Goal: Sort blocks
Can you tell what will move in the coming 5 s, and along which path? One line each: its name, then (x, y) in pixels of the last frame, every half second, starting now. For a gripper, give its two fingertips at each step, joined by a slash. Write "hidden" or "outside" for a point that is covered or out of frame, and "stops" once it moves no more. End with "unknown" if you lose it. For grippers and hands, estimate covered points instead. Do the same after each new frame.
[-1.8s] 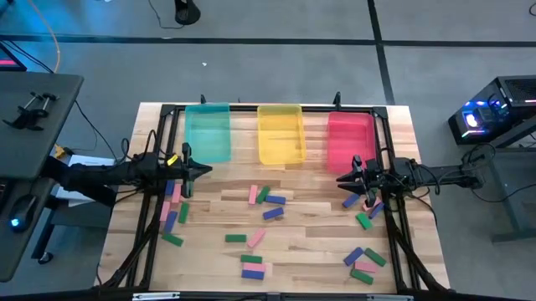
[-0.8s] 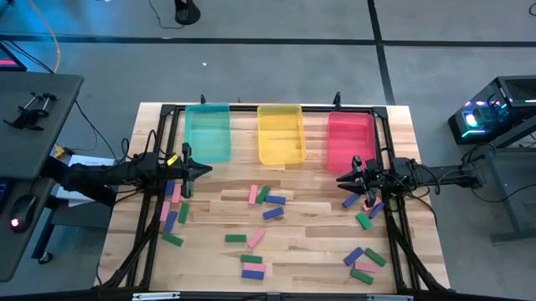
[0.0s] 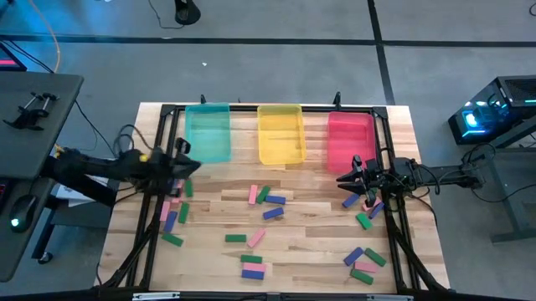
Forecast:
pink block: (253, 194) (253, 194) (253, 194) (253, 194) (253, 194) (250, 194) hidden (237, 189) (238, 189) (239, 190) hidden
robot's left gripper: (205, 164)/(205, 164) (228, 186)/(228, 186) (214, 229)/(214, 231) (231, 206)/(237, 217) (248, 182)/(257, 191) (246, 183)/(254, 191) (234, 179)/(241, 186) (229, 188)/(237, 192) (234, 187)/(246, 193) (229, 189)/(240, 194) (226, 179)/(229, 182)

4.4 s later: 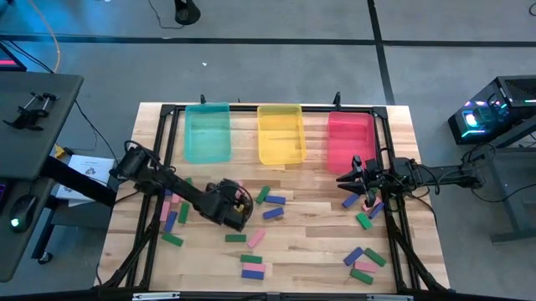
pink block: (239, 190) hidden hidden hidden hidden hidden hidden (210, 145) stops
robot's left gripper: (230, 188)/(242, 193) (229, 191)/(232, 194) (207, 137)/(210, 138) (207, 142)/(210, 144) (202, 135)/(215, 142) (224, 138)/(234, 149) (229, 148)/(238, 161) (229, 150)/(238, 163) (230, 151)/(238, 165) stops
robot's right gripper: (337, 185)/(336, 181) (337, 185)/(336, 181) (337, 185)/(336, 181) (337, 185)/(336, 181) (337, 185)/(336, 181) (345, 173)/(343, 169) (331, 196)/(329, 191) (348, 220)/(350, 209) (357, 214)/(355, 202) (354, 214)/(350, 203) (353, 206)/(350, 196)

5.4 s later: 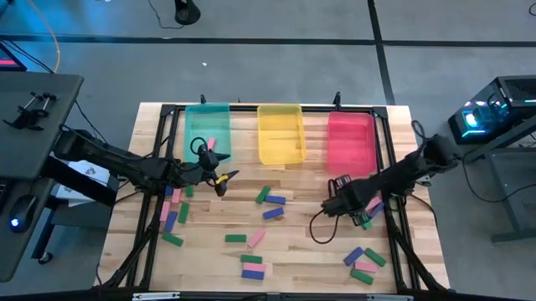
robot's right gripper: (352, 207)/(348, 197) (338, 203)/(338, 200) (328, 156)/(330, 154) (342, 143)/(345, 142) (341, 149)/(346, 147) (342, 140)/(353, 138) (321, 183)/(327, 172) (348, 262)/(350, 251) (375, 277)/(377, 267) (371, 275)/(372, 269) (368, 275)/(371, 267)

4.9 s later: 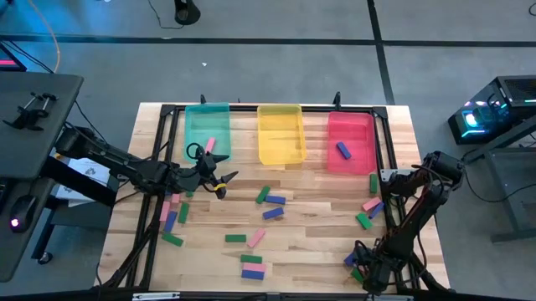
pink block: (365, 267) (366, 267) (344, 229) (315, 178) (292, 140) (276, 137) (242, 160) (233, 177) (233, 192) (228, 181) hidden
blue block: (353, 256) (353, 256) (350, 253) (346, 248) stops
robot's left gripper: (230, 157)/(238, 172) (230, 157)/(238, 172) (230, 157)/(238, 172) (230, 157)/(238, 171) (230, 157)/(238, 171) (229, 157)/(238, 171) (225, 154)/(235, 169) (235, 173)/(241, 191) (238, 187)/(240, 195) (230, 167)/(232, 171) (206, 134)/(209, 136)
robot's right gripper: (368, 275)/(371, 266) (368, 270)/(371, 264) (366, 263)/(368, 260) (323, 217)/(325, 215) (294, 143)/(296, 141) (284, 134)/(286, 132) (237, 159)/(237, 156) (233, 182)/(233, 178) (234, 195)/(234, 191) (259, 190)/(259, 179) (280, 197)/(282, 186)

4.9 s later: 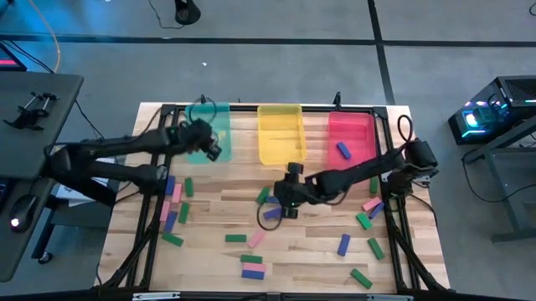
green block: (263, 195) (263, 195) (262, 195) (262, 195) (265, 186) (273, 163) (281, 141) stops
robot's left gripper: (209, 136)/(212, 138) (200, 141)/(204, 144) (198, 136)/(206, 142) (207, 133)/(215, 140) (221, 142)/(227, 151) (219, 156)/(226, 165) (215, 160)/(223, 169) (216, 160)/(223, 168) (216, 162)/(223, 171) (217, 165)/(224, 174) (221, 167)/(228, 176)
robot's right gripper: (279, 195)/(280, 184) (273, 201)/(274, 190) (263, 194)/(260, 183) (268, 192)/(262, 184) (265, 195)/(264, 192) (261, 177)/(261, 175) (291, 137)/(292, 135) (284, 146)/(287, 143) (287, 142)/(293, 132) (316, 193)/(319, 178) (341, 220)/(344, 206)

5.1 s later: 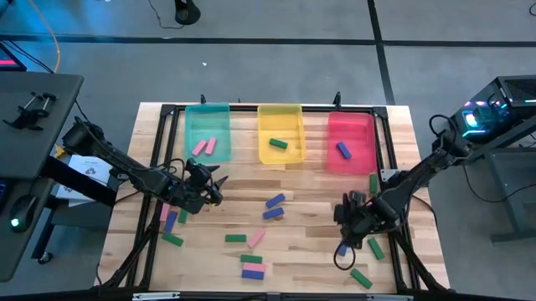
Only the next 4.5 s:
blue block: (343, 245) (343, 245) (331, 212) (318, 178) (339, 148) (346, 146) (348, 148) hidden (348, 148) (348, 148)
robot's left gripper: (221, 167)/(228, 176) (222, 163)/(230, 172) (222, 162)/(230, 171) (222, 162)/(230, 171) (224, 163)/(231, 172) (225, 162)/(232, 172) (225, 162)/(232, 172) (235, 170)/(241, 181) (251, 214)/(249, 227) (237, 229)/(236, 242)
robot's right gripper: (343, 231)/(344, 217) (348, 249)/(343, 238) (341, 244)/(338, 236) (311, 184)/(312, 183) (349, 148)/(350, 147) (352, 151)/(353, 150) (345, 139)/(350, 135) (317, 156)/(321, 150) (306, 196)/(307, 189) (302, 194)/(303, 186)

